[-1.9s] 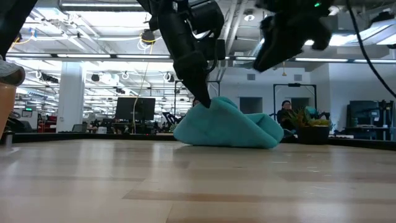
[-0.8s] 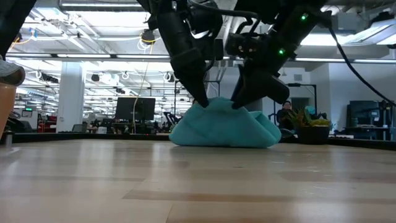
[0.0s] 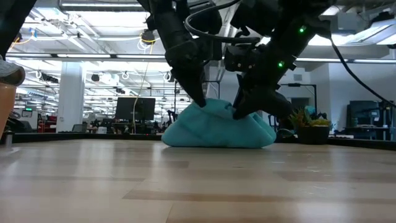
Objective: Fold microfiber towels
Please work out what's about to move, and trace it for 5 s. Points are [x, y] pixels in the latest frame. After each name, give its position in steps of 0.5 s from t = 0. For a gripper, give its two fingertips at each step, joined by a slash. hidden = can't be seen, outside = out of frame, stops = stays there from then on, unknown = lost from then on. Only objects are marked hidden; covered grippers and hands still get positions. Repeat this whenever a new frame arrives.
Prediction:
teal microfiber towel: [218, 126] [217, 126] [216, 126] [215, 125] [205, 119] [193, 112] [181, 104] [130, 85] [86, 64] [57, 51] [36, 45]
robot's left gripper: [203, 107]/[203, 107] [200, 107]/[200, 107] [200, 107]/[200, 107] [201, 106]/[201, 106] [200, 99]/[200, 99] [196, 89]/[196, 89] [163, 83]/[163, 83] [112, 55]/[112, 55] [53, 43]/[53, 43] [4, 29]/[4, 29] outside
robot's right gripper: [235, 118]/[233, 111] [237, 109]/[235, 103] [237, 116]/[234, 105] [235, 123]/[232, 109] [237, 128]/[234, 118] [236, 126]/[235, 124] [210, 95]/[210, 94] [176, 59]/[176, 59] [121, 39]/[121, 39] [80, 13]/[81, 13] outside

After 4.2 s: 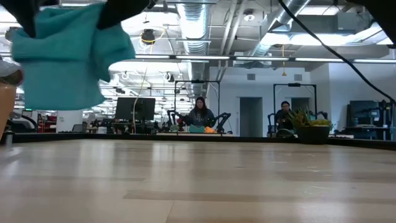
teal microfiber towel: [69, 55] [49, 48] [29, 43] [13, 41] [1, 49] [1, 57] [1, 64] [1, 67] stops
robot's left gripper: [35, 39]/[35, 39] outside outside outside outside outside outside outside outside outside outside
robot's right gripper: [102, 24]/[102, 24] [72, 3]/[72, 3] outside outside outside outside outside outside outside outside outside

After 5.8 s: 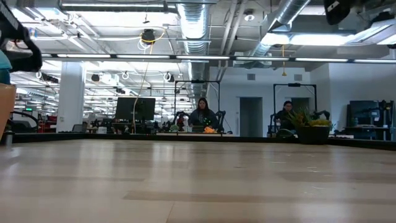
robot's left gripper: outside outside [80, 2]/[80, 2] [96, 35]/[96, 35] [101, 47]/[101, 47] stops
robot's right gripper: outside outside [320, 22]/[319, 23] [322, 46]/[321, 47] [319, 53]/[318, 53] stops

